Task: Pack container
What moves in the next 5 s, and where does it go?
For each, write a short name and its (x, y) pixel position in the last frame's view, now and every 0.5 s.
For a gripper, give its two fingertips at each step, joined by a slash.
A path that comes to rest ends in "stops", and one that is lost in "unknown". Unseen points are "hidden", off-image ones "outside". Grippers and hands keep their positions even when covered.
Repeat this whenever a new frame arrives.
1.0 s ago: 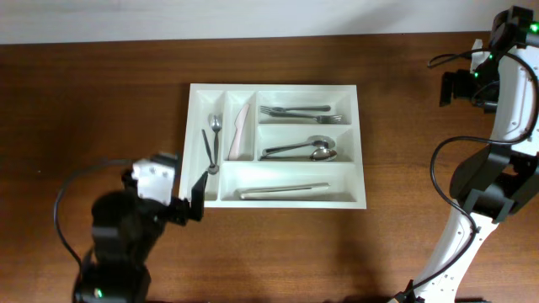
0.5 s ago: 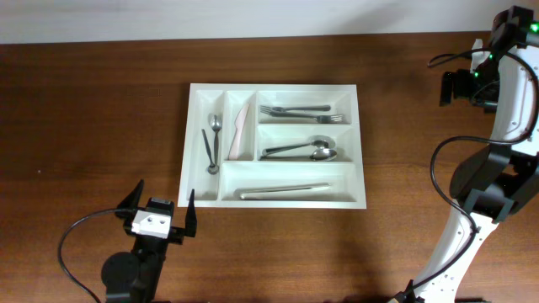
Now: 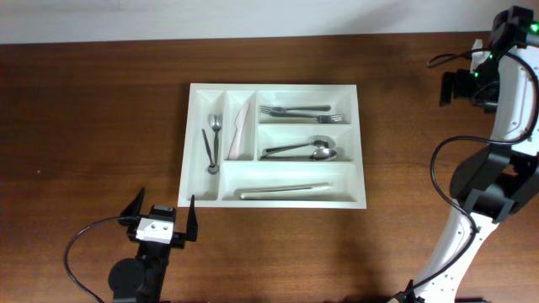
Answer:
robot's right gripper: (442, 104)/(483, 110) (442, 104)/(483, 110) (442, 103)/(484, 110) (463, 32)/(522, 33) (414, 149)/(479, 140) (393, 175)/(450, 165) (381, 179)/(432, 169) (372, 189)/(417, 180) stops

